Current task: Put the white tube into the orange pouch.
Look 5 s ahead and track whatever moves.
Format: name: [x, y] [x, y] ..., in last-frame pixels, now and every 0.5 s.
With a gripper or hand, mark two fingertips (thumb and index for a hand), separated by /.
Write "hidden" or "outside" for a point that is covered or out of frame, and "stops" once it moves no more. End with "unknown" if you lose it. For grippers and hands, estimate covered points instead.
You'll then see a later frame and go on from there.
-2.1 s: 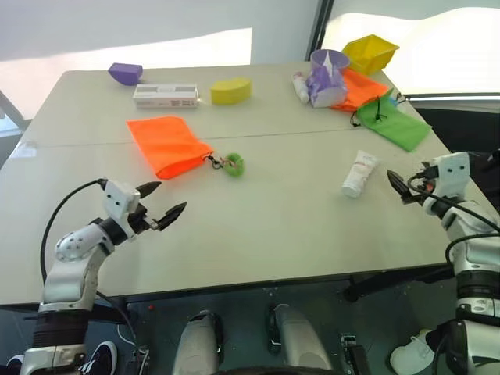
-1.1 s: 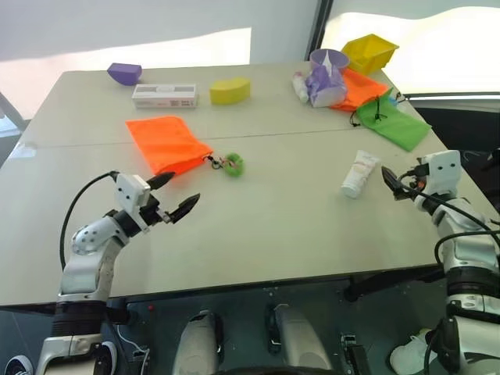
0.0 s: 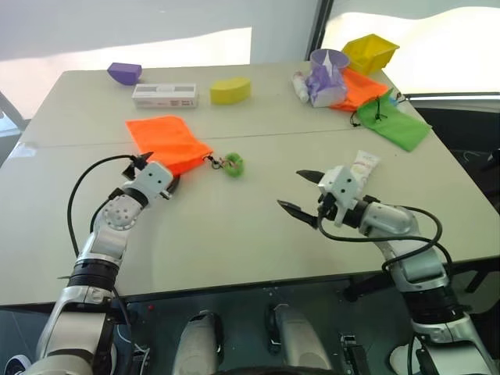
orange drawstring pouch: [167, 145] [169, 145] [174, 153] [176, 172] [174, 187] [173, 186] [189, 188] [206, 197] [219, 210] [224, 210] [227, 212]
green fuzzy ring: [233, 165] [234, 164] [234, 165] [231, 166] [227, 167] [227, 168] [230, 170] [245, 182] [266, 198] [268, 198] [270, 198]
left gripper: [153, 152]/[180, 175] [157, 157]/[170, 170] [173, 172]/[178, 176] [186, 193]/[194, 196] [181, 213]/[191, 216] [180, 211]/[192, 213] [193, 206]/[203, 210] [201, 215]/[211, 219] [202, 233]/[212, 237] [215, 235]/[226, 239] [223, 241]/[235, 246]
right gripper: [277, 200]/[295, 172] [278, 199]/[297, 171] [259, 195]/[277, 164] [223, 190]/[235, 155] [205, 195]/[209, 157] [209, 190]/[206, 183] [230, 193]/[228, 188] [246, 207]/[245, 202] [251, 226]/[252, 221] [263, 226]/[262, 221] [272, 227]/[270, 223]

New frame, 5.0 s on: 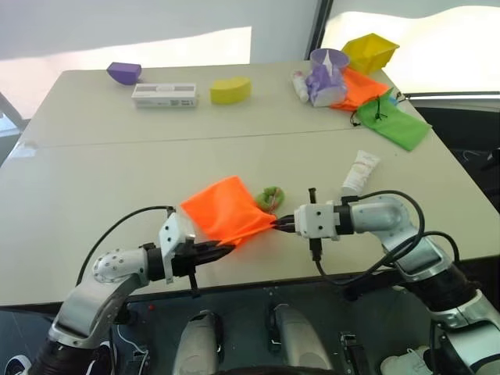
left gripper: [223, 241]/[235, 246] [224, 246]/[237, 250] [223, 249]/[236, 253] [221, 252]/[234, 255] [221, 250]/[234, 254] [222, 249]/[235, 253] [223, 245]/[235, 248] [222, 239]/[234, 242] [222, 246]/[234, 249] [224, 238]/[237, 242] [225, 238]/[238, 242]
right gripper: [272, 227]/[270, 223] [266, 214]/[270, 204] [255, 200]/[263, 185] [243, 187]/[256, 166] [234, 186]/[245, 173] [234, 192]/[241, 183] [240, 182]/[244, 179] [263, 176]/[273, 167] [293, 180]/[317, 164] [334, 173]/[363, 162] [337, 174]/[364, 164]

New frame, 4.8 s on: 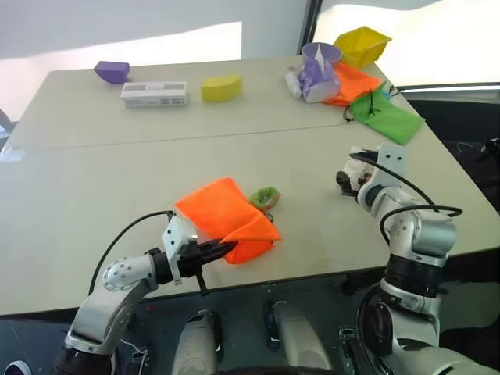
orange drawstring pouch: [228, 219] [228, 219] [229, 218] [230, 216] [230, 215] [232, 214] [232, 213] [230, 215] [227, 216] [223, 217] [216, 212]
white tube: [355, 170] [353, 170] [352, 167] [312, 245] [277, 251] [273, 253] [280, 259] [270, 251] [255, 238] [241, 227] [230, 217]
left gripper: [226, 238]/[238, 242] [225, 238]/[237, 243] [226, 236]/[238, 240] [223, 234]/[236, 239] [221, 232]/[233, 238] [225, 231]/[238, 236] [231, 230]/[245, 235] [231, 236]/[244, 241] [229, 245]/[242, 250] [232, 251]/[245, 255] [233, 243]/[246, 248]
right gripper: [339, 173]/[367, 162] [334, 177]/[359, 167] [341, 179]/[360, 173] [332, 277]/[341, 250] [294, 280]/[304, 253] [287, 284]/[297, 255] [297, 294]/[303, 263] [283, 283]/[293, 254] [264, 266]/[278, 241] [249, 254]/[265, 230] [236, 240]/[245, 219]

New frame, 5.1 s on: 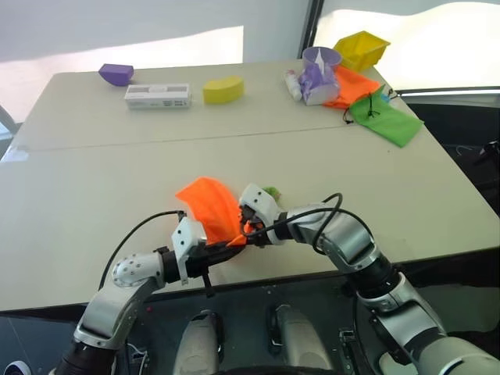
white tube: [227, 215] [236, 223] [245, 229] [245, 228] [245, 228] [246, 228] [250, 234] [255, 243] [259, 249] [259, 249] [252, 244]
green fuzzy ring: [266, 198] [268, 198] [268, 198] [268, 197] [266, 198] [273, 197] [289, 201] [297, 205] [301, 208] stops
left gripper: [233, 241]/[246, 246] [232, 248]/[245, 252] [223, 255]/[235, 260] [222, 255]/[235, 259] [221, 254]/[234, 259] [222, 253]/[234, 258] [221, 250]/[234, 255] [220, 246]/[233, 249] stops
right gripper: [233, 237]/[241, 216] [238, 253]/[254, 221] [275, 251]/[282, 219] [265, 227]/[278, 200] [256, 210]/[274, 187] [267, 202]/[274, 193] [285, 206]/[291, 199] [294, 210]/[300, 201] [301, 217]/[305, 206] [305, 237]/[306, 222] [293, 258]/[294, 253]

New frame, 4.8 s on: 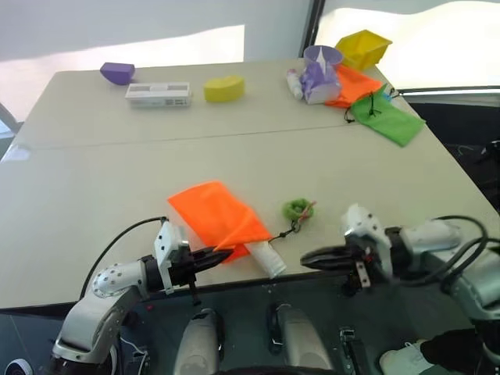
orange drawstring pouch: [218, 219] [212, 218] [207, 217] [200, 217] [197, 218] [194, 220] [192, 222] [183, 227] stops
white tube: [258, 248] [243, 237] [228, 226] [216, 217] [209, 216] [203, 214] [202, 216] [192, 217] [190, 219] [194, 221] [196, 221]
green fuzzy ring: [298, 210] hidden hidden hidden hidden hidden hidden hidden [263, 201] stops
right gripper: [300, 263]/[301, 257] [282, 251]/[283, 246] [263, 239]/[265, 235] [248, 229]/[250, 225] [242, 226]/[244, 222] [236, 223]/[238, 219] [237, 222]/[239, 218] [227, 216]/[229, 212] [239, 213]/[241, 207] [252, 213]/[255, 196] [255, 211]/[260, 189]
human hand: outside outside outside outside outside outside outside [470, 146]/[459, 151] [477, 164]/[468, 167] outside outside

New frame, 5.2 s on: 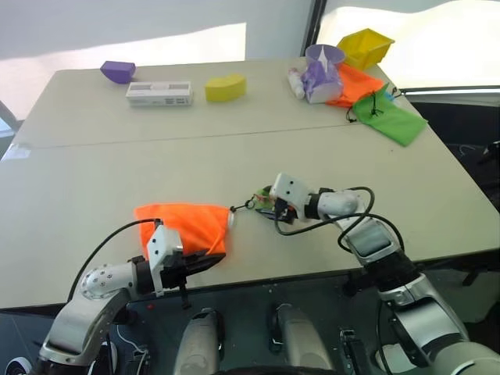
orange drawstring pouch: [184, 228] [191, 223] [197, 219] [202, 219] [206, 219] [205, 220] [206, 219] [206, 219] [204, 221] [202, 223] [198, 226]
white tube: [197, 221] [207, 217] [209, 219] hidden hidden hidden hidden hidden hidden hidden hidden
green fuzzy ring: [266, 199] [270, 168] [270, 152] [273, 159] [273, 168] [278, 161] [279, 161] [280, 162] [292, 158] [303, 153] [335, 135]
left gripper: [214, 249]/[227, 254] [216, 244]/[229, 248] [220, 238]/[233, 243] [216, 224]/[228, 237] [213, 199]/[225, 220] [252, 170]/[264, 191] [269, 162]/[281, 181] [272, 173]/[276, 177] [262, 182]/[266, 185] [252, 191]/[255, 195] [233, 209]/[236, 213]
right gripper: [255, 209]/[262, 189] [263, 171]/[268, 159] [264, 150]/[269, 142] [267, 157]/[272, 150] [267, 166]/[272, 159] [272, 159]/[277, 152] [273, 159]/[278, 152] [273, 160]/[279, 154] [285, 156]/[290, 150] [296, 150]/[301, 144] [328, 131]/[334, 127]
human hand: outside outside [497, 182]/[493, 184] [491, 171]/[484, 175] [481, 158]/[472, 161] outside outside outside outside outside outside

